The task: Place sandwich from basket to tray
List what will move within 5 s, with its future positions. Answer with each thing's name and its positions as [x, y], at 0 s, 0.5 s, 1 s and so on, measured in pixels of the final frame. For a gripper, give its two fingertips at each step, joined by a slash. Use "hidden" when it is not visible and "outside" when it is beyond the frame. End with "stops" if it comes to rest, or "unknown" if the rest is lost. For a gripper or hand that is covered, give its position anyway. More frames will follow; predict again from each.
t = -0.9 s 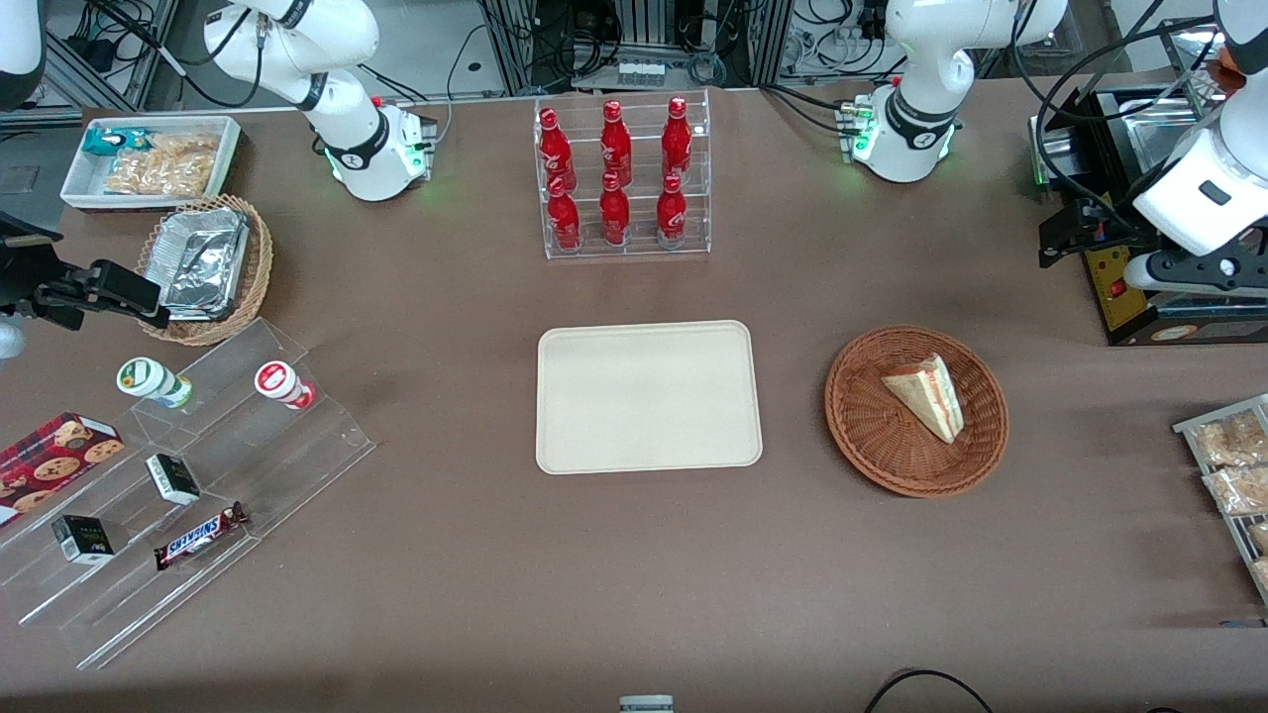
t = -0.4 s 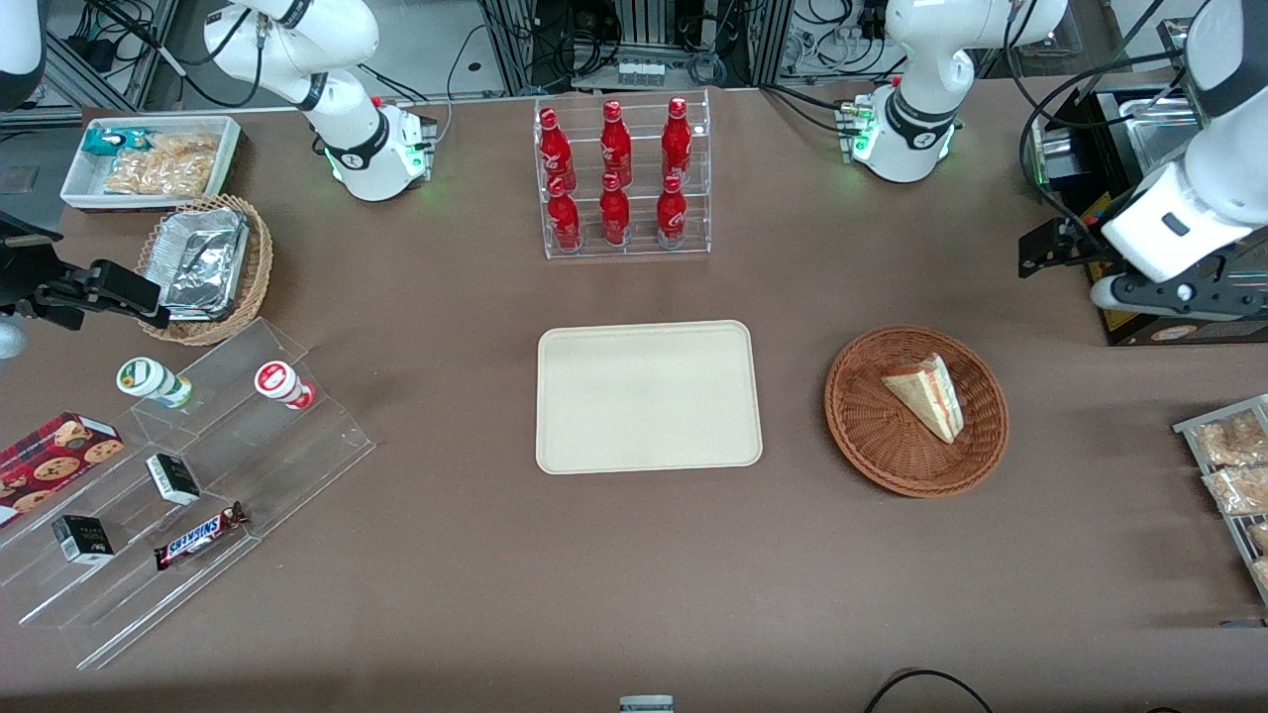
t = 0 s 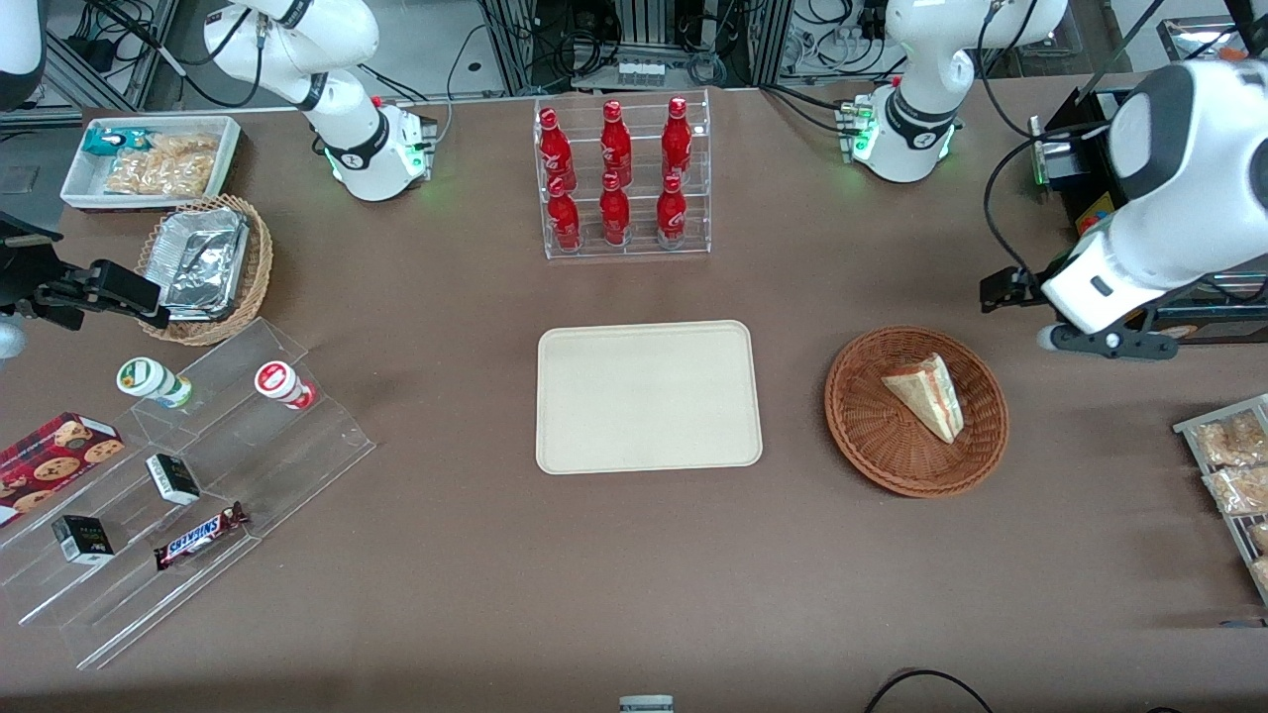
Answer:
triangular sandwich: [925, 394] [925, 394] [925, 394] [925, 394] [925, 394] [928, 395] [926, 396] [871, 399] [776, 408] [703, 403] [658, 396]
gripper: [988, 306]/[1056, 312] [949, 337]/[1009, 341] [934, 359]/[986, 344] [922, 386]/[964, 357] [912, 394]/[950, 362] [915, 386]/[936, 366] [935, 373]/[946, 364] [870, 374]/[878, 370] [757, 375]/[765, 374] [682, 370]/[691, 369] [649, 360]/[656, 360]

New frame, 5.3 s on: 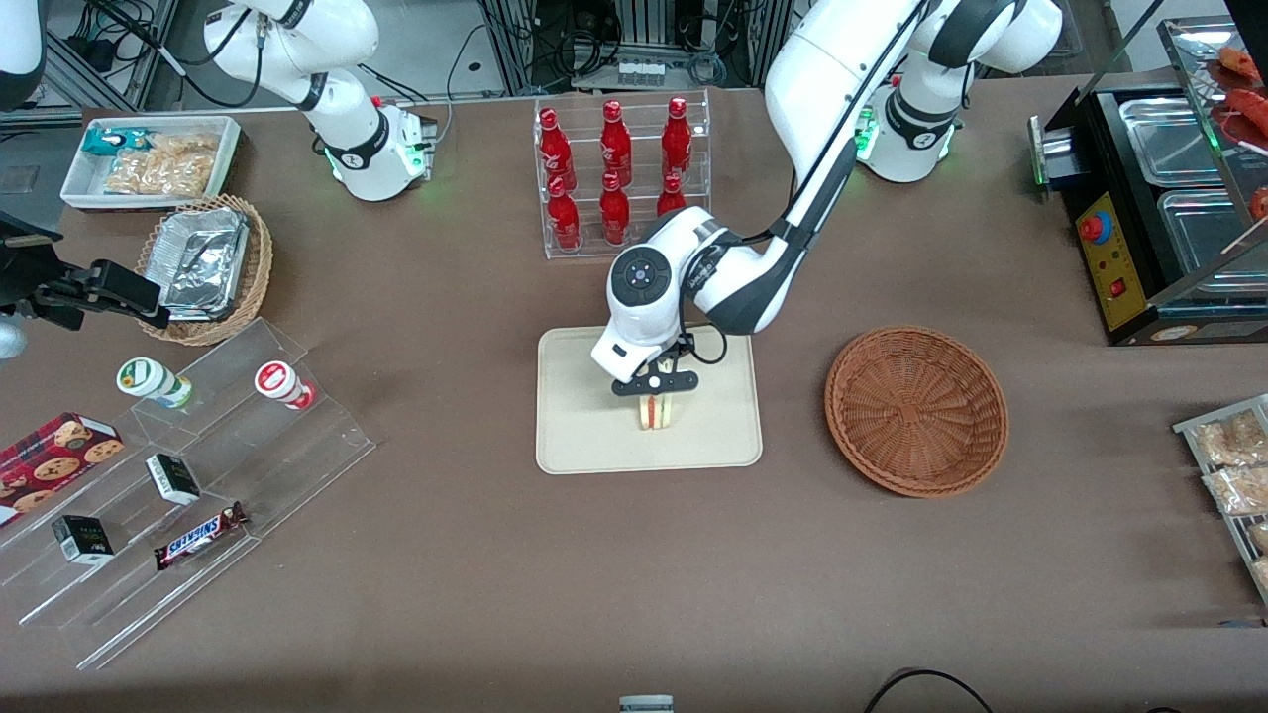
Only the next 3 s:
gripper: [651, 363]/[659, 362] [643, 369]/[672, 365] [632, 351]/[690, 342] [741, 373]/[802, 352] [895, 363]/[961, 352] [973, 296]/[1045, 295] [1036, 251]/[1117, 255]

